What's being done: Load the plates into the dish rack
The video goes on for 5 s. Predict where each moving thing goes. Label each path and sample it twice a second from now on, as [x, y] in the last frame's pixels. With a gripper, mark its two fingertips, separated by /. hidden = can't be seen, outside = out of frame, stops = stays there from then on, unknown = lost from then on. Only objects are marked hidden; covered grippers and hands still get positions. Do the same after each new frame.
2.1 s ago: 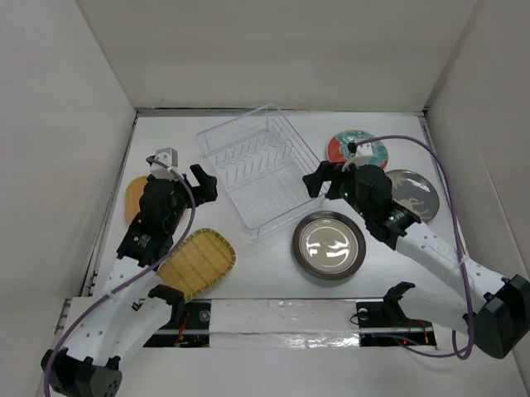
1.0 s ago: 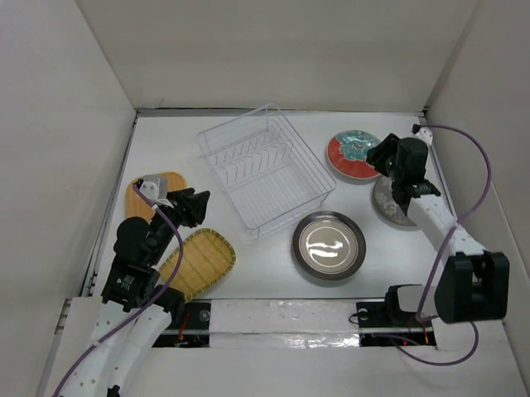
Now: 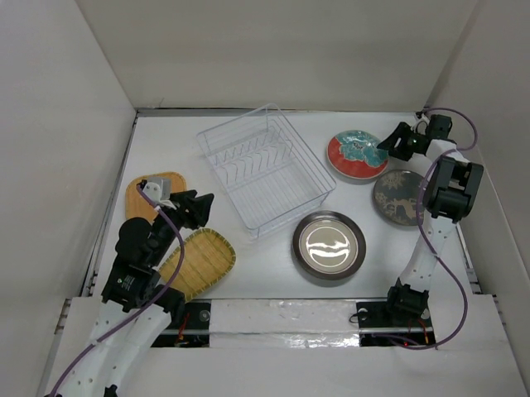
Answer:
red and teal plate: [358, 155] [354, 154] [335, 136] [299, 104] [294, 113] [291, 115] [285, 123] [282, 129] stops
robot's right gripper: [377, 147]/[385, 153] [372, 155]/[372, 155] [395, 119]/[395, 119] [329, 80]/[329, 80] [312, 95]/[312, 95] [305, 97]/[305, 97] [295, 106]/[296, 106] [288, 109]/[299, 105] [392, 137]/[392, 137] [433, 213]/[439, 232] [416, 210]/[417, 216]

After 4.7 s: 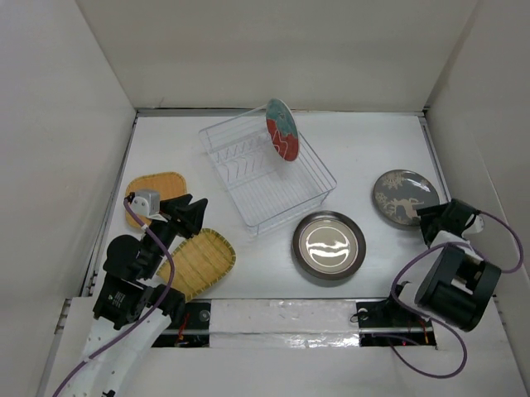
grey reindeer plate: [406, 198] [405, 192] [407, 162] [331, 105] [272, 94] [272, 118] [278, 130] [282, 132] stops
dark-rimmed cream plate: [329, 246] [329, 246] [329, 246] [329, 246] [329, 246] [329, 246] [329, 246] [329, 246] [329, 246] [339, 238] [356, 225]
robot's right gripper: [419, 213]/[424, 229] [417, 209]/[417, 209] [424, 192]/[424, 192] [358, 95]/[358, 95] [288, 87]/[288, 87] [282, 107]/[282, 107] [282, 127]/[282, 127] [290, 128]/[311, 125] [332, 207]/[332, 207] [352, 216]/[352, 216] [385, 182]/[385, 182]

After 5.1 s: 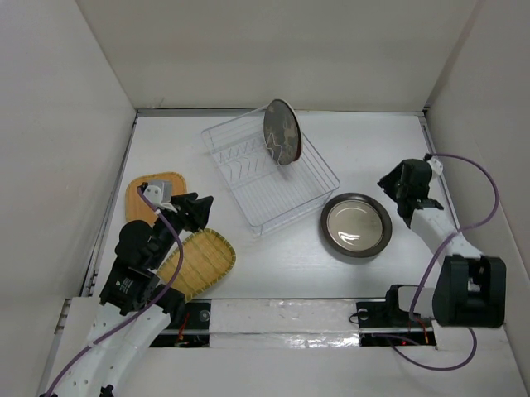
dark-rimmed cream plate: [356, 225] [356, 225] [353, 220] [377, 203] [349, 136] [287, 109] [274, 117] [269, 126] [270, 129] [266, 133] [264, 133]
robot's right gripper: [384, 179]/[393, 187] [373, 223]/[387, 240] [374, 232]/[377, 236] [398, 209]/[398, 210] [409, 137]/[409, 138] [287, 82]/[288, 82] [285, 93]/[285, 93] [273, 109]/[273, 108] [278, 115]/[278, 115] [267, 122]/[270, 121] [267, 136]/[290, 132]

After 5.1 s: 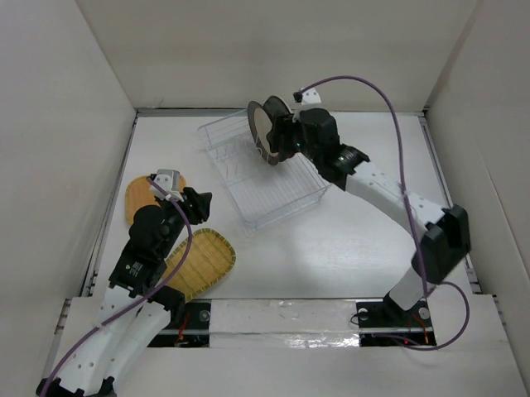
yellow-green bamboo plate: [196, 264] [196, 264] [195, 264] [205, 270] [236, 174] [251, 119] [244, 135] [243, 137] [248, 136] stops
robot's left gripper: [196, 191]/[210, 192] [190, 191]/[204, 193] [183, 192]/[197, 194] [182, 193]/[196, 194] [179, 193]/[194, 194] [181, 192]/[195, 194] [182, 191]/[196, 192] [185, 189]/[204, 187] [179, 203]/[183, 198] [168, 239]/[174, 217] [156, 233]/[155, 216]
robot's right gripper: [267, 136]/[287, 133] [245, 262]/[255, 259] [223, 264]/[234, 264] [234, 261]/[234, 261] [261, 169]/[262, 169] [265, 121]/[266, 121] [256, 133]/[257, 133] [244, 142]/[264, 139] [251, 125]/[278, 116] [254, 136]/[277, 124] [258, 134]/[279, 123]

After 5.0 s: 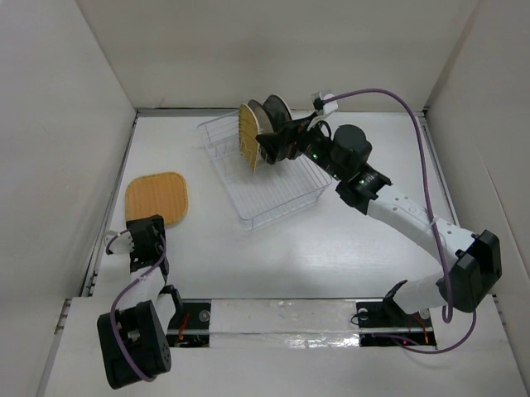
orange woven square plate: [157, 199] [161, 196] [161, 192] [163, 183] [175, 162] [213, 175] [220, 177] [234, 126] [238, 116] [232, 132] [232, 139]
robot's left gripper: [156, 233]/[155, 216] [159, 219]/[158, 216] [149, 212]/[149, 209] [141, 197]/[142, 194] [151, 178]/[153, 176] [182, 175]/[184, 175] [173, 177]/[186, 175] [152, 178]/[184, 174] [171, 187]/[200, 187] [168, 187]/[199, 188] [165, 187]/[196, 188]
robot's right gripper: [258, 134]/[279, 123] [265, 131]/[285, 122] [251, 134]/[251, 134] [222, 168]/[236, 153] [211, 163]/[223, 149] [218, 168]/[222, 154] [235, 165]/[234, 163] [251, 112]/[255, 112] [250, 118]/[254, 117] [241, 135]/[245, 134] [231, 147]/[248, 144]

